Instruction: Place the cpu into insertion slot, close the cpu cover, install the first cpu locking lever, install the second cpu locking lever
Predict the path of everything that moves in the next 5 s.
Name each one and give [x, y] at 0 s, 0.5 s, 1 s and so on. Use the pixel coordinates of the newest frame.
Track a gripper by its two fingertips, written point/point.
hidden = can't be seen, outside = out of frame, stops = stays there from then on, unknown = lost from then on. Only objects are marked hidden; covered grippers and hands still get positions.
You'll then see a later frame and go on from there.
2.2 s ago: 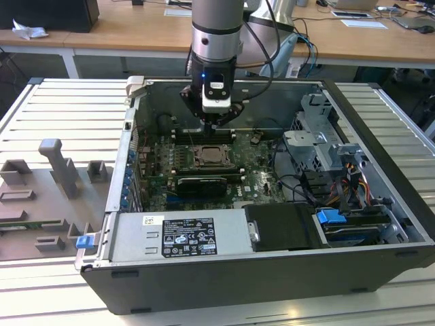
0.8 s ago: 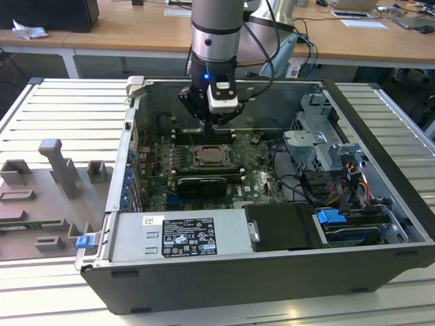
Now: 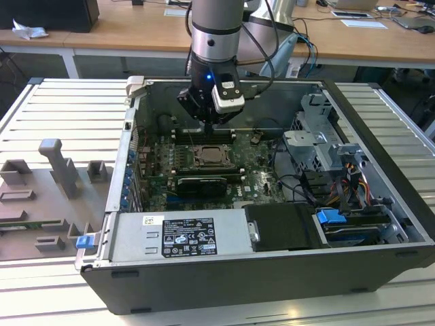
gripper: [209, 136]/[208, 136] [208, 136]/[208, 136] [208, 137]/[208, 136] [208, 137]/[208, 137] [208, 137]/[208, 137] [207, 136]/[207, 136] [202, 136]/[202, 136] [196, 136]/[195, 136] [194, 136]/[194, 136] [187, 137]/[187, 137] [183, 136]/[183, 136]

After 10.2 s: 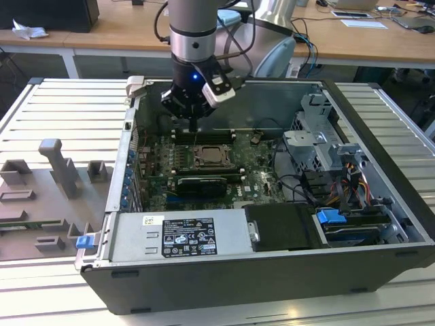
metal cpu locking lever: [196, 137] [199, 138] [203, 139] [207, 140] [208, 140] stops
gripper: [193, 131]/[193, 131] [197, 131]/[197, 131] [203, 132]/[203, 132] [205, 131]/[205, 131] [206, 135]/[206, 135] [208, 136]/[208, 136] [210, 137]/[209, 137] [212, 136]/[212, 136] [213, 136]/[213, 136] [215, 138]/[215, 138] [216, 139]/[215, 140]

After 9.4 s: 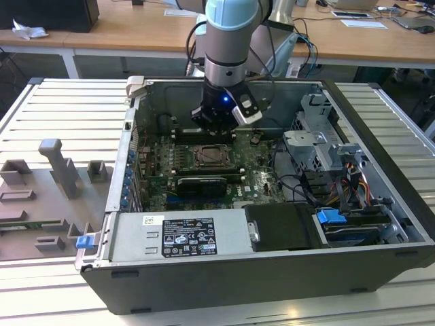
gripper: [217, 142]/[217, 142] [218, 141]/[217, 141] [218, 142]/[217, 142] [218, 143]/[218, 143] [218, 144]/[218, 144] [218, 145]/[218, 145] [218, 145]/[218, 145] [219, 137]/[219, 137] [220, 142]/[219, 142] [220, 147]/[220, 147] [221, 152]/[220, 152]

